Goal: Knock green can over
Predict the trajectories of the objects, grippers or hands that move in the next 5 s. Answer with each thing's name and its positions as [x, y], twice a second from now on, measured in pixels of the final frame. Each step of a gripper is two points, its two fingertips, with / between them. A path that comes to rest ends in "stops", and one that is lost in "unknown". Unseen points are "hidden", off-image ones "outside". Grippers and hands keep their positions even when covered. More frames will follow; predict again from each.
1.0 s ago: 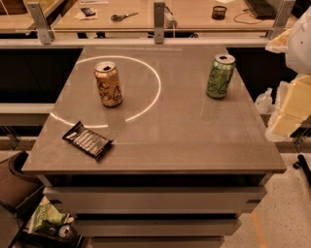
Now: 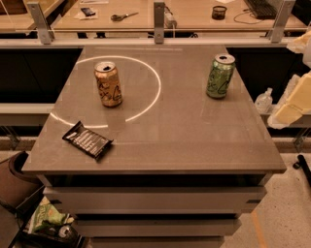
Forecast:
robot gripper: [271, 124]/[288, 46] [271, 115]/[304, 42] [263, 105]/[308, 32] [249, 95]/[295, 41] [234, 91]/[278, 50] [224, 93]/[266, 59] [216, 92]/[256, 62] [211, 87]/[251, 60] [207, 81]/[242, 60] [211, 74]/[229, 62] [212, 73]/[227, 63]

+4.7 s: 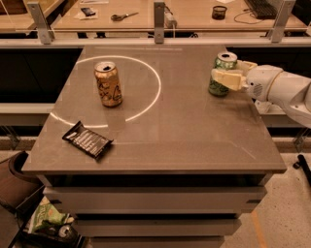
green soda can: [223, 74] [221, 74] [223, 70] [226, 65] [229, 59] [229, 64] [229, 69] [221, 79] [214, 89] [208, 93] [208, 93]
robot gripper: [212, 73]/[227, 63] [212, 73]/[226, 63] [213, 69]/[227, 59] [215, 64]/[229, 53] [217, 60]/[230, 46] [217, 66]/[228, 51] [216, 72]/[226, 55] [208, 84]/[217, 66] [200, 95]/[208, 78] [195, 101]/[202, 83] [194, 101]/[202, 83]

